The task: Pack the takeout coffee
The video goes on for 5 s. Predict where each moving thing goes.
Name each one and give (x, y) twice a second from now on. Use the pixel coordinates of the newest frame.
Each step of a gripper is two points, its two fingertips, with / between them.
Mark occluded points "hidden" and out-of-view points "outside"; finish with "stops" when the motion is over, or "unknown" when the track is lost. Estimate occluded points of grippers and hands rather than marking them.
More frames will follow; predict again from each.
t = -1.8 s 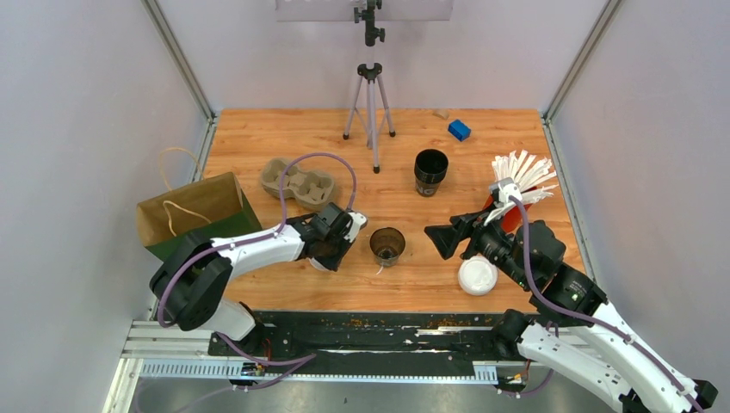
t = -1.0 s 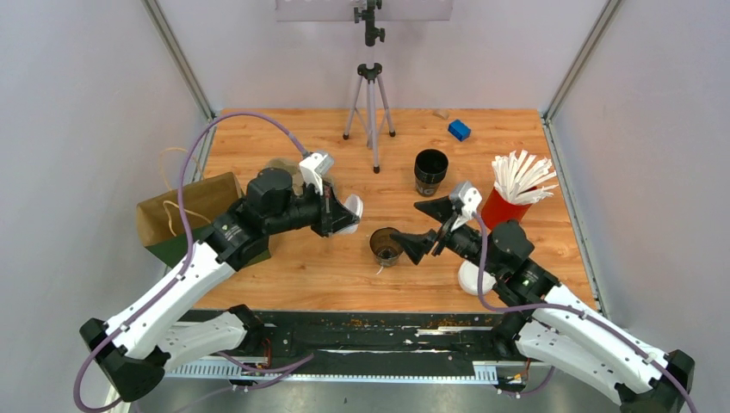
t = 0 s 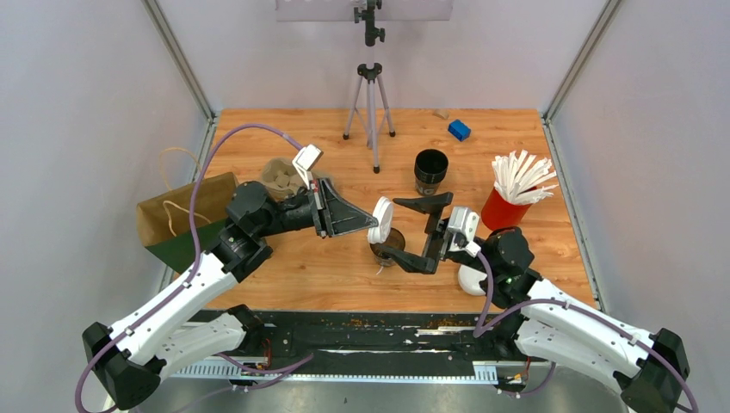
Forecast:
white plastic cup lid: (381, 220) (379, 219) (382, 218) (390, 214) (395, 221) (389, 242) stops
robot's left gripper: (377, 219)/(377, 219) (376, 220)/(376, 220) (375, 219)/(375, 220) (339, 196)/(362, 205) (314, 203)/(341, 207) (300, 198)/(328, 201) (301, 207)/(328, 210) (301, 208)/(328, 212) (320, 224)/(340, 228) (346, 249)/(361, 251) (356, 251)/(369, 251)
robot's right gripper: (376, 244)/(392, 200) (374, 241)/(388, 202) (374, 239)/(388, 203) (386, 227)/(405, 201) (388, 229)/(412, 215) (378, 248)/(405, 235) (373, 249)/(402, 235) (373, 247)/(400, 233) (382, 242)/(407, 230) stops

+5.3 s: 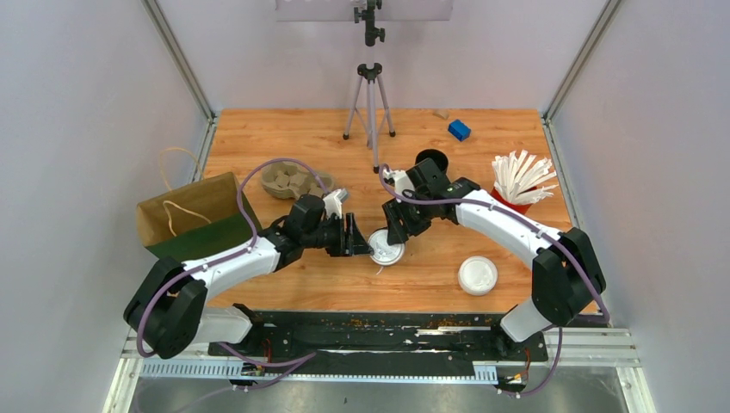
robot's left gripper: (363, 251)/(373, 251) (367, 243)/(371, 244) (361, 240)/(371, 242) (361, 238)/(369, 240) (361, 234)/(371, 236) (359, 235)/(373, 238) (362, 235)/(375, 237) (360, 234)/(374, 236) (361, 227)/(374, 230) (362, 227)/(374, 230) (368, 229)/(376, 231)
robot's right gripper: (389, 242)/(401, 235) (390, 241)/(400, 236) (391, 239)/(402, 234) (391, 236)/(402, 230) (391, 231)/(402, 226) (392, 229)/(401, 225) (393, 225)/(401, 221) stops

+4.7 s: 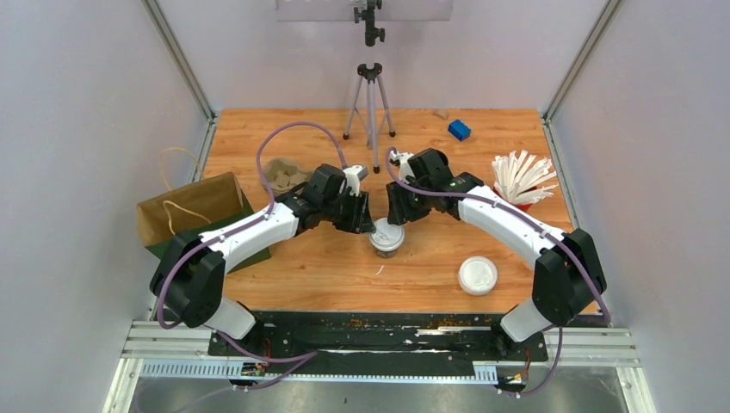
robot's right gripper: (389, 221)/(400, 217) (390, 224)/(398, 221) (393, 227)/(401, 225) (394, 231)/(402, 229) (394, 232)/(402, 230) (394, 230)/(402, 228) (403, 224)/(416, 222) (401, 227)/(410, 226) (400, 233)/(406, 233) (401, 235)/(406, 235) (405, 229)/(412, 229)

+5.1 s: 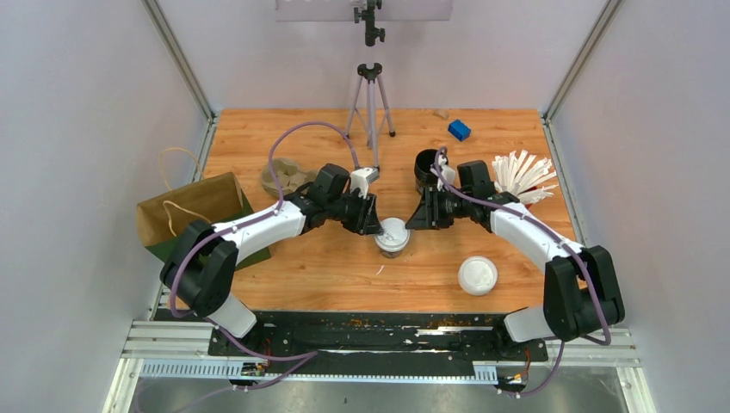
robot's left gripper: (375, 229)/(382, 232) (368, 223)/(384, 230) (360, 226)/(376, 232) (362, 234)/(377, 238) (375, 206)/(388, 214) (380, 217)/(390, 224) (382, 219)/(389, 224) (379, 209)/(391, 216) (368, 216)/(381, 223) (375, 216)/(387, 222) (390, 204)/(400, 210)
robot's right gripper: (406, 226)/(413, 226) (407, 220)/(414, 220) (405, 230)/(412, 230) (403, 234)/(412, 234) (403, 235)/(415, 239) (398, 236)/(408, 240) (399, 239)/(405, 242) (399, 224)/(410, 226) (403, 224)/(413, 224) (404, 232)/(419, 233) (404, 240)/(417, 244)

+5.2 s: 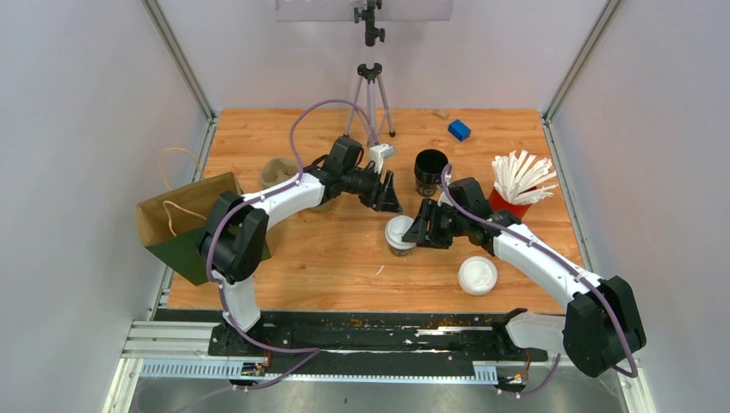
white plastic cup lid: (401, 232) (401, 230) (401, 229) (401, 232) (400, 234) (401, 234) (397, 238) (380, 244) (364, 248) stops
dark coffee cup with lettering: (401, 237) (401, 236) (401, 235) (401, 237) (400, 238) (401, 239) (407, 241) (410, 242) (408, 242) (411, 241) (419, 242)
robot's left gripper: (393, 205)/(402, 211) (395, 211)/(403, 216) (394, 211)/(402, 216) (390, 216)/(398, 220) (391, 217)/(399, 221) (390, 218)/(399, 222) (393, 207)/(403, 212) (386, 184)/(399, 191) (343, 196)/(360, 205) (330, 228)/(347, 236) (325, 230)/(342, 237)
robot's right gripper: (403, 239)/(415, 243) (404, 241)/(415, 244) (410, 252)/(419, 256) (407, 238)/(423, 243) (408, 235)/(418, 239) (409, 238)/(417, 241) (411, 222)/(422, 225) (415, 226)/(432, 227) (396, 236)/(419, 231) (391, 232)/(412, 227) (408, 230)/(411, 229)

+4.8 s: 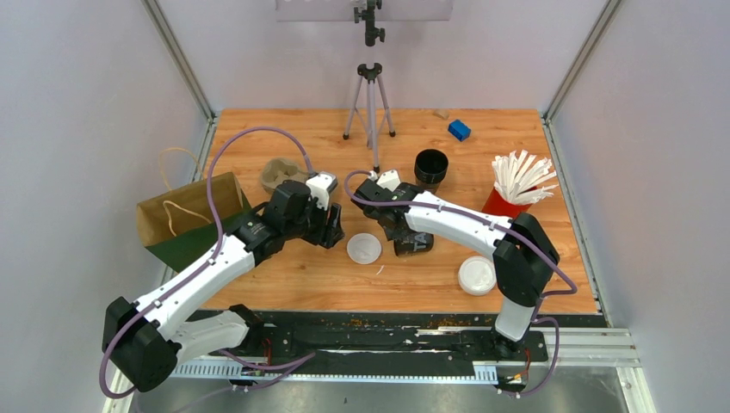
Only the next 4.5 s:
white plastic cup lid: (364, 248) (364, 248) (364, 248) (364, 248) (364, 248) (364, 248) (360, 252) (367, 232) (378, 198) (383, 196)
dark coffee cup with lettering: (413, 241) (421, 242) (422, 242) (417, 244) (403, 250) (395, 261) stops
robot's left gripper: (326, 228)/(343, 235) (325, 230)/(341, 237) (323, 230)/(340, 237) (321, 227)/(338, 234) (327, 231)/(342, 237) (338, 241)/(351, 246) (347, 245)/(347, 245) (352, 224)/(352, 224) (364, 192)/(364, 192) (377, 195)/(377, 195)
robot's right gripper: (401, 232)/(410, 229) (410, 229)/(412, 229) (410, 229)/(418, 226) (415, 229)/(418, 228) (415, 238)/(416, 238) (409, 253)/(410, 253) (404, 252)/(414, 250) (398, 232)/(425, 223) (395, 230)/(417, 196) (382, 222)/(405, 181)

